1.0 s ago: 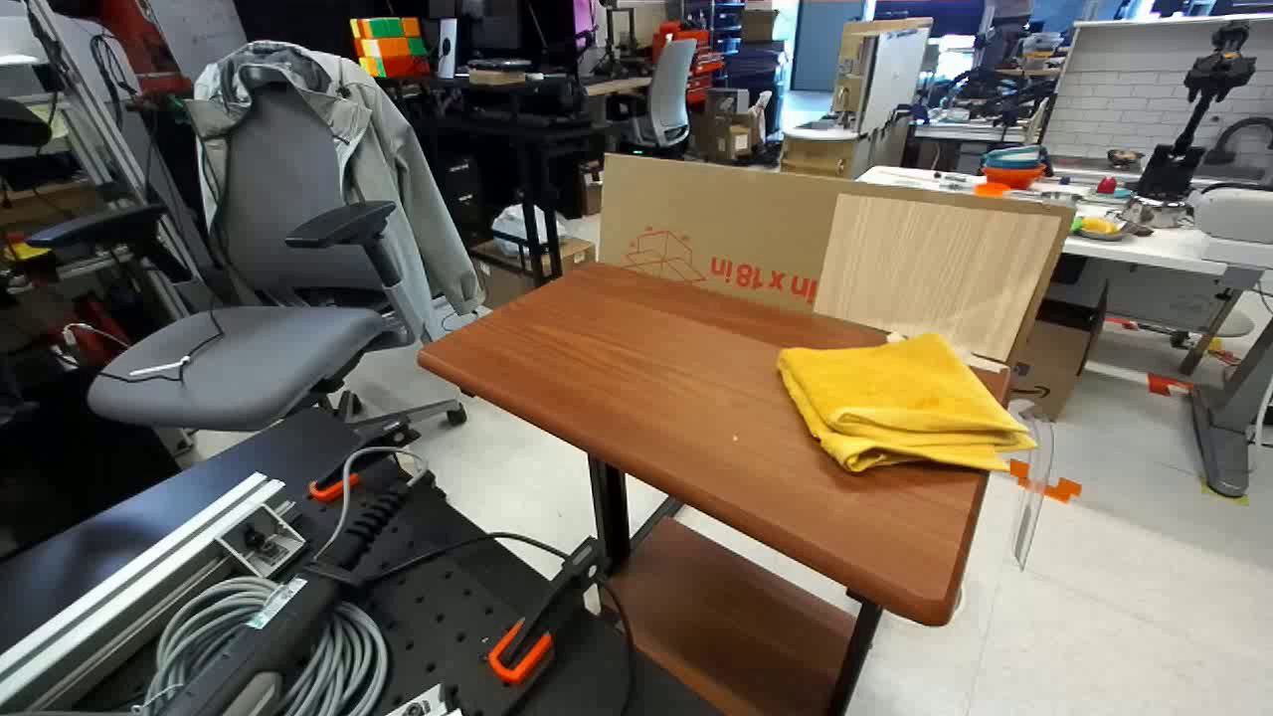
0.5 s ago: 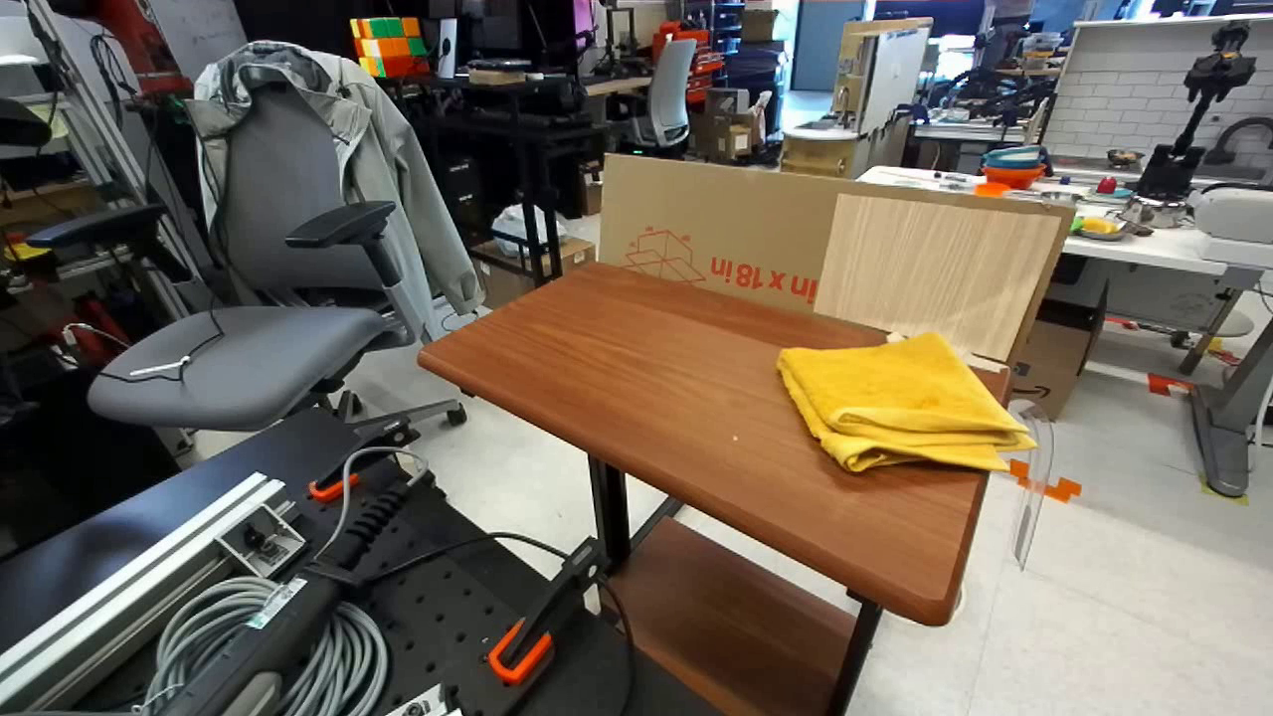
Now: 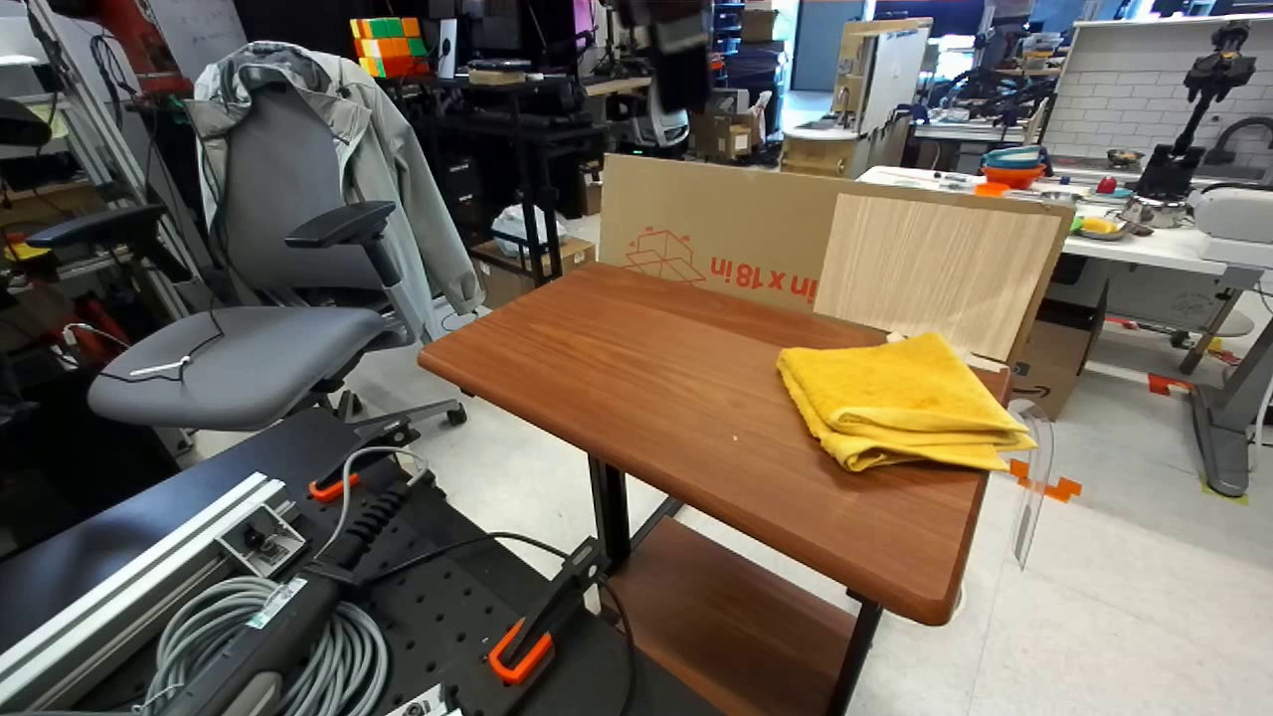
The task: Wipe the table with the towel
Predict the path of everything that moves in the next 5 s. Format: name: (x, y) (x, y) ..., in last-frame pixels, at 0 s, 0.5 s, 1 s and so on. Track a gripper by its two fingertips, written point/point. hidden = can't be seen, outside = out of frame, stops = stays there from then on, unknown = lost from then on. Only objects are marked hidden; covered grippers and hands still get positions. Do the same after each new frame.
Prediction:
yellow towel: (899, 404) (899, 404) (899, 404) (899, 404) (899, 404) (899, 404) (896, 406) (858, 411) (715, 398) (572, 384) (518, 381)
gripper: (691, 106)/(648, 29) (932, 256)/(881, 142) (881, 227)/(872, 131) (959, 301)/(986, 230) (940, 373)/(977, 325) (844, 380)/(879, 346) (836, 397)/(872, 363) (801, 440)/(832, 407) (673, 412)/(689, 375) (514, 418)/(521, 380) (476, 405)/(482, 366)

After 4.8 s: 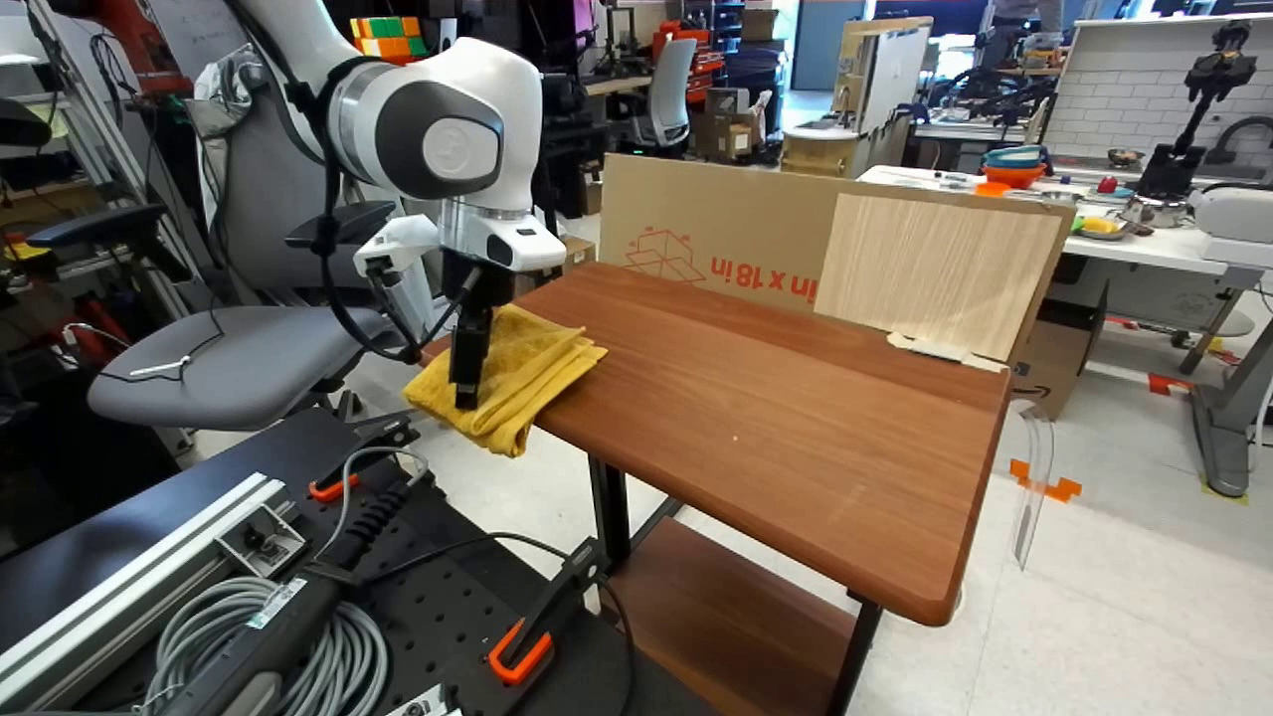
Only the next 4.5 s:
yellow towel: (503, 376) (539, 389) (580, 403) (708, 415) (904, 444) (999, 457) (961, 417) (822, 375) (794, 370) (794, 370)
gripper: (467, 405)/(474, 368) (490, 413)/(500, 370) (525, 420)/(555, 381) (636, 408)/(677, 372) (851, 438)/(903, 400) (971, 459)/(1046, 428) (890, 380)/(949, 349) (743, 354)/(781, 323) (736, 304)/(768, 264) (734, 290)/(766, 249)

